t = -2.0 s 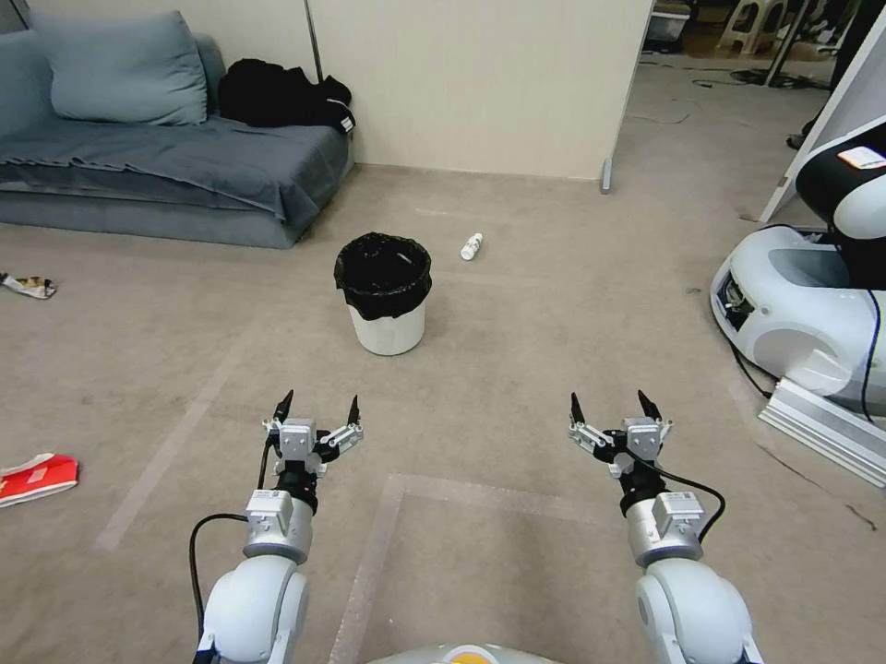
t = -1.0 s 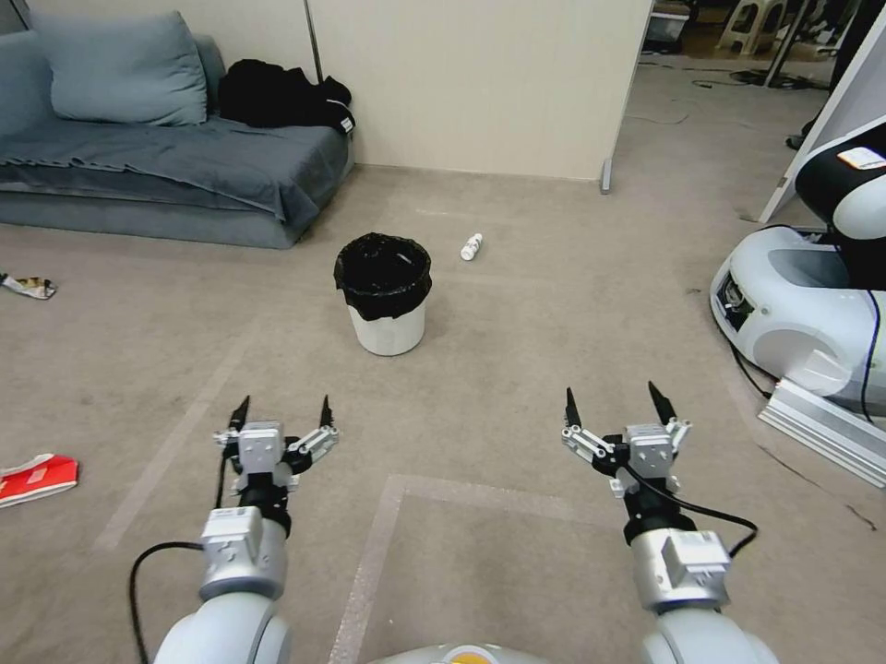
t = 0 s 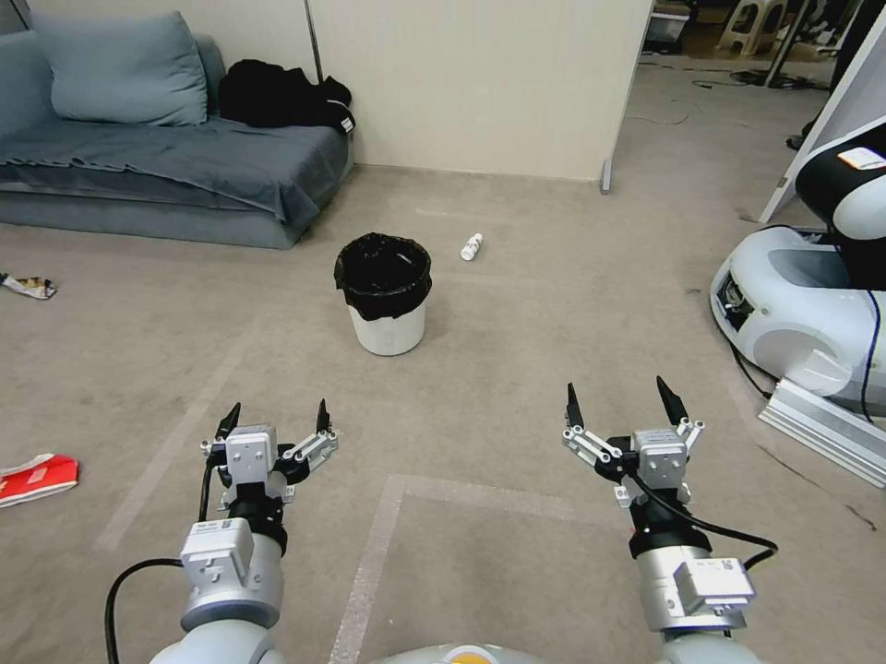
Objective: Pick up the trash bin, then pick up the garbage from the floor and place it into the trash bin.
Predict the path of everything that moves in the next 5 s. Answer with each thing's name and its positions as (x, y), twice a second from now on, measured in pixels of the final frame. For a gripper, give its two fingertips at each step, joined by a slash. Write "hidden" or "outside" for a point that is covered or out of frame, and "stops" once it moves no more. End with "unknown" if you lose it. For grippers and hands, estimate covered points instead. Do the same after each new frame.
white trash bin with black liner: (383, 293) (383, 295) (379, 311) (376, 329) (372, 348) (367, 375) (360, 410) (352, 453) (347, 491) stops
small white plastic bottle: (472, 248) (472, 249) (472, 259) (472, 270) (473, 281) (473, 298) (475, 318) (477, 342) (479, 361) stops
robot's left gripper: (239, 408)/(321, 401) (239, 407)/(322, 401) (240, 408)/(322, 402) (238, 409)/(321, 402) (239, 409)/(321, 402) (241, 409)/(323, 402) (243, 409)/(324, 403) (243, 410)/(324, 403) (240, 410)/(322, 403) (236, 408)/(318, 401) (233, 438)/(313, 427)
robot's right gripper: (658, 381)/(572, 387) (654, 384)/(570, 390) (651, 386)/(567, 394) (647, 388)/(564, 396) (646, 388)/(563, 397) (645, 389)/(563, 397) (645, 389)/(563, 397) (644, 389)/(562, 398) (639, 388)/(558, 397) stops

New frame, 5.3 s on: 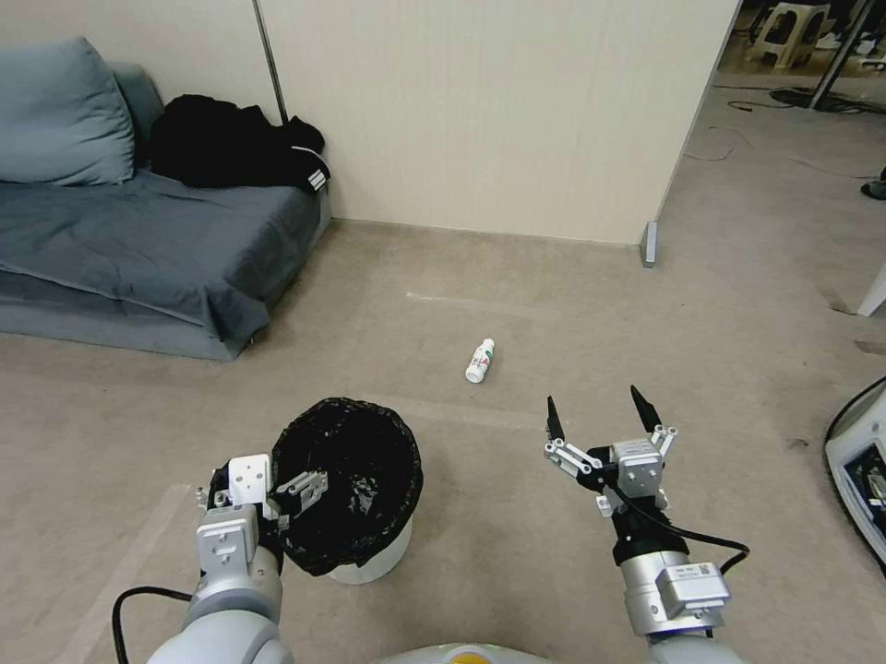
white trash bin with black liner: (347, 490) (347, 490) (347, 490) (347, 490) (347, 490) (358, 491) (364, 491) (356, 479) (341, 462) stops
robot's left gripper: (231, 462)/(310, 450) (229, 475)/(307, 463) (238, 476)/(311, 464) (249, 482)/(316, 469) (258, 496)/(322, 481) (274, 493)/(308, 484) (288, 490)/(299, 488) (284, 488)/(292, 486) (264, 461)/(264, 461) (254, 452)/(255, 452) (257, 455)/(258, 454)
robot's right gripper: (632, 390)/(552, 400) (629, 391)/(550, 402) (624, 392)/(545, 404) (623, 391)/(544, 403) (616, 394)/(538, 407) (613, 391)/(535, 406) (612, 390)/(534, 407) (609, 389)/(530, 406) (607, 388)/(528, 407) (612, 386)/(533, 403) (602, 388)/(524, 409)

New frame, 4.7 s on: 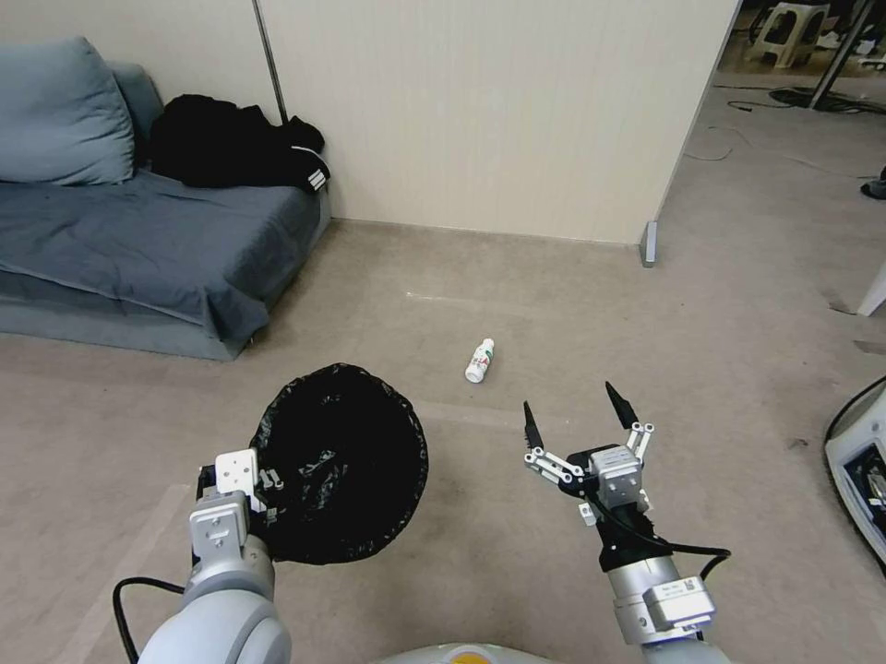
small white plastic bottle: (479, 361) (479, 361) (481, 377) (483, 396) (485, 418) (487, 441) (487, 467) (489, 480) stops
robot's right gripper: (606, 387)/(527, 406) (599, 390)/(522, 411) (599, 391)/(522, 412) (598, 391)/(522, 412) (599, 391)/(522, 412) (599, 391)/(523, 413) (598, 392)/(521, 414) (598, 391)/(521, 412) (610, 361)/(534, 374) (578, 347)/(514, 352) (533, 418)/(480, 419)

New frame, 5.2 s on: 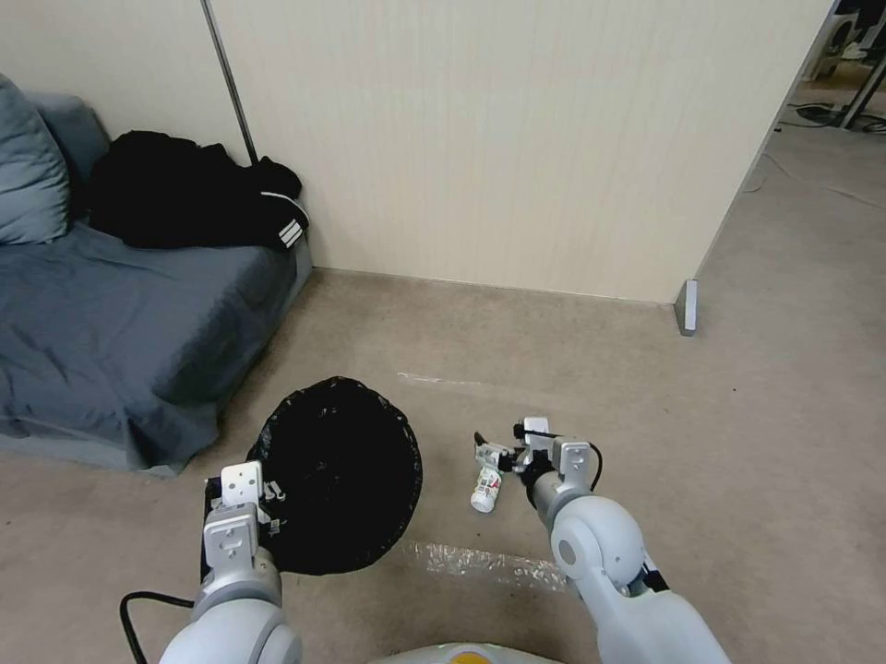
white trash bin with black liner: (334, 476) (334, 476) (334, 476) (334, 476) (335, 476) (336, 477) (343, 479) (352, 480) (365, 481) stops
small white plastic bottle: (489, 480) (489, 480) (489, 480) (489, 480) (490, 480) (498, 476) (491, 421) (467, 370) (397, 388) (381, 438) (381, 454)
robot's left gripper: (253, 466)/(254, 466) (252, 465)/(253, 465) (253, 465)/(254, 465) (253, 465)/(254, 465) (254, 466)/(254, 466) (255, 466)/(255, 466) (256, 466)/(257, 466) (269, 469)/(269, 469) (286, 469)/(287, 469) stops
robot's right gripper: (527, 440)/(476, 440) (530, 468)/(481, 468) (526, 476)/(479, 473) (520, 472)/(476, 469) (516, 475)/(476, 473) (506, 483)/(489, 482) (510, 477)/(501, 477) (484, 378)/(477, 379) (392, 396)/(385, 403) (382, 446)/(376, 452) (392, 442)/(369, 467)

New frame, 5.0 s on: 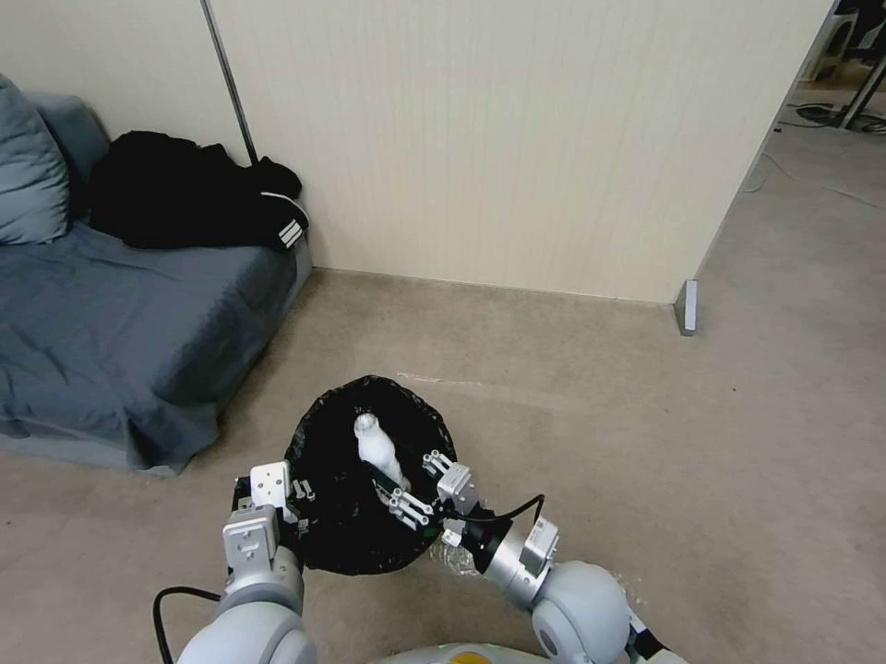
small white plastic bottle: (381, 454) (396, 509) (389, 512) (384, 511) stops
robot's right gripper: (392, 442)/(369, 467) (415, 432)/(367, 481) (422, 390)/(365, 447) (528, 342)/(455, 375) (564, 383)/(492, 399) (566, 384)/(495, 397) (565, 381)/(495, 393) (560, 381)/(490, 392) stops

